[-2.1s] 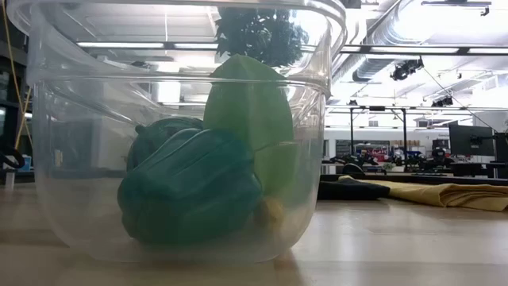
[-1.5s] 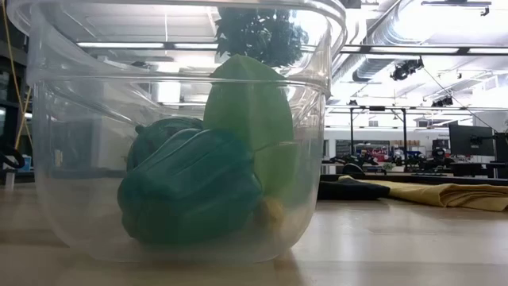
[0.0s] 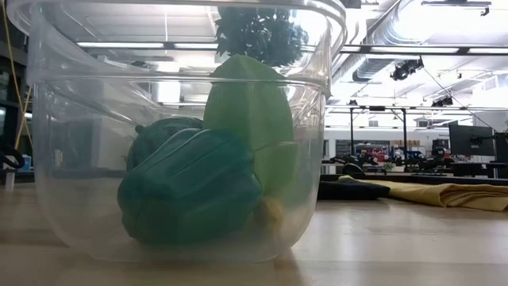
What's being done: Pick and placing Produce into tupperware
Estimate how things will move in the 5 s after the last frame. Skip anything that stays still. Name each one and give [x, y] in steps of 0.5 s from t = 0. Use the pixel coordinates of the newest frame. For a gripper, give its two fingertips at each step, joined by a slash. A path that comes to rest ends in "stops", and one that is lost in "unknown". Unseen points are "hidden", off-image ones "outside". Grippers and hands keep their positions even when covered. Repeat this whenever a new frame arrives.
robot's left gripper: outside outside outside outside outside outside outside outside [123, 36]/[123, 36] [132, 50]/[132, 50] [135, 63]/[135, 63]
robot's right gripper: outside outside outside outside outside outside outside outside outside outside outside/[252, 12]

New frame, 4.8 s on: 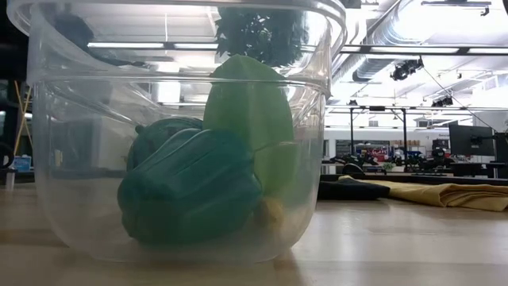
dark red toy fruit with stem: hidden [248, 21] [234, 38] [233, 73] hidden hidden hidden hidden hidden hidden hidden
robot's right gripper: outside [243, 2]/[246, 24] [228, 42]/[231, 60] [225, 79]/[227, 91] [222, 66]/[227, 90] outside outside outside outside [378, 26]/[371, 42] [393, 44]/[384, 58]

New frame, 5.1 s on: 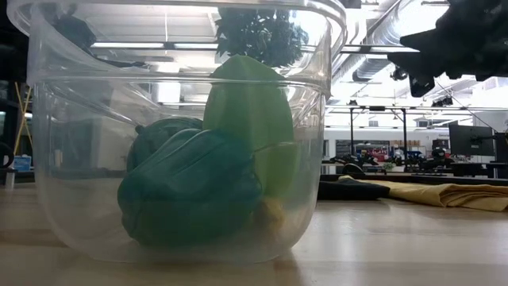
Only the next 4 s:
robot's right gripper: [398, 42]/[387, 56] [418, 56]/[402, 66] stops

